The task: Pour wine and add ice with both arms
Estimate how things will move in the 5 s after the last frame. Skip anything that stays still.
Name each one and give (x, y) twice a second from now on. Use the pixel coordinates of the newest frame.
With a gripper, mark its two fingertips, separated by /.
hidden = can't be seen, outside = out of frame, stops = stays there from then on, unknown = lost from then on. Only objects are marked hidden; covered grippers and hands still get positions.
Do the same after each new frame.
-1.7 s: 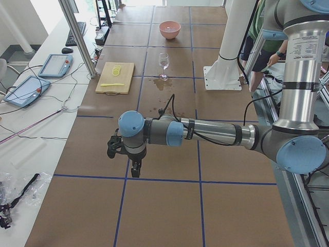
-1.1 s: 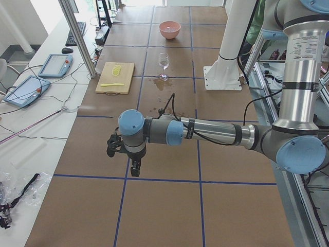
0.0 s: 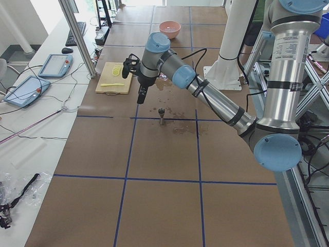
robot's left gripper: (138, 106)/(141, 91) (151, 106)/(153, 92) (161, 112)/(162, 99) (169, 111)/(169, 99) (170, 117)/(169, 105) (168, 120)/(167, 109) (166, 120)/(165, 109) (166, 120)/(165, 109) (167, 123)/(166, 112) (165, 123)/(164, 112) (163, 121)/(162, 111)
robot's right gripper: outside outside outside outside outside outside (164, 1)/outside (157, 3)/(157, 0) (161, 2)/outside stops

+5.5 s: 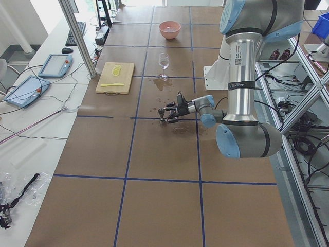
steel jigger: (162, 116) (162, 116) (162, 116) (159, 106) (157, 96) (155, 84) (155, 71) (156, 59) (157, 53) (160, 54) (162, 54)
robot's left gripper: (161, 121)/(161, 112) (160, 120)/(160, 112) (160, 120)/(159, 114) (159, 117)/(158, 115) (155, 105)/(155, 102) (152, 89)/(152, 87) (152, 72)/(152, 70) (153, 57)/(153, 55) (154, 53)/(155, 52) (156, 54)/(157, 54) (158, 56)/(159, 56)
robot's right gripper: (162, 1)/outside (162, 0)/outside (162, 0)/outside (162, 0)/outside (162, 0)/outside (162, 2)/outside (162, 5)/(162, 2) (162, 7)/(162, 4) (162, 10)/(162, 7) (163, 15)/(164, 11) (165, 18)/(165, 15)

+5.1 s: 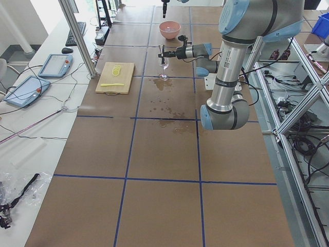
steel jigger: (162, 54) (163, 54) (164, 54) (164, 54) (165, 53) (165, 52) (165, 51) (165, 54) (163, 60) (162, 65) (161, 71)
robot's left gripper: (158, 56)/(160, 56) (158, 56)/(159, 57) (159, 56)/(160, 57) (161, 55)/(161, 57) (162, 55)/(162, 57) (163, 54)/(163, 57) (163, 52)/(163, 55) (162, 50)/(162, 52) (160, 55)/(161, 56) (157, 69)/(158, 69) (156, 78)/(157, 79)

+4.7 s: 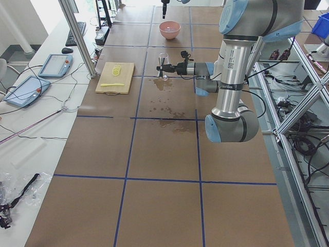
steel jigger: (161, 67) (161, 73) (161, 78) (160, 83) (160, 84) (161, 90) (161, 96) (161, 103) (161, 111) stops
robot's left gripper: (156, 74)/(157, 74) (156, 81)/(157, 82) (156, 84)/(157, 84) (156, 84)/(157, 84) (156, 84)/(157, 85) (156, 88)/(157, 88) (157, 98)/(158, 97) (156, 109)/(157, 107) (157, 112)/(158, 110) (159, 113)/(159, 110) (159, 115)/(160, 112)
robot's right gripper: (165, 21)/(165, 16) (168, 27)/(168, 22) (170, 30)/(169, 25) (169, 30)/(169, 28) (169, 29)/(169, 28) (169, 27)/(169, 26) (168, 25)/(168, 24) (167, 22)/(167, 21) (167, 19)/(167, 18) (166, 17)/(166, 17) (165, 16)/(165, 16)

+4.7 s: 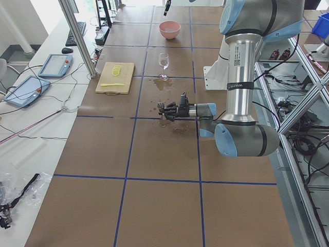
robot's left gripper: (159, 113)/(159, 111) (160, 115)/(160, 113) (160, 114)/(160, 111) (160, 115)/(160, 113) (160, 116)/(161, 113) (160, 117)/(161, 112) (161, 120)/(163, 110) (161, 124)/(164, 114) (163, 124)/(167, 113) (167, 121)/(171, 111) (175, 126)/(180, 115)
robot's right gripper: (166, 17)/(166, 16) (164, 16)/(164, 16) (163, 16)/(163, 16) (163, 16)/(163, 15) (162, 16)/(162, 15) (161, 17)/(161, 17) (162, 20)/(162, 20) (161, 23)/(161, 23) (161, 24)/(161, 24) stops

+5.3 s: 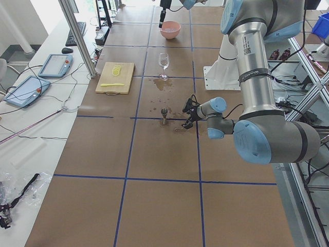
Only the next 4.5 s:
robot's left gripper: (181, 126)/(186, 115) (185, 122)/(189, 111) (185, 119)/(188, 107) (183, 119)/(186, 106) (183, 119)/(185, 106) (185, 118)/(187, 105) (183, 116)/(185, 103) (160, 111)/(165, 100) (138, 102)/(145, 92) (120, 114)/(129, 102)
robot's right gripper: (161, 28)/(161, 28) (163, 37)/(163, 37) (166, 46)/(166, 46) (164, 52)/(164, 51) (163, 53)/(163, 52) (163, 51)/(163, 49) (159, 46)/(159, 43) (153, 41)/(153, 36) (146, 32)/(145, 26) (146, 20)/(144, 15)

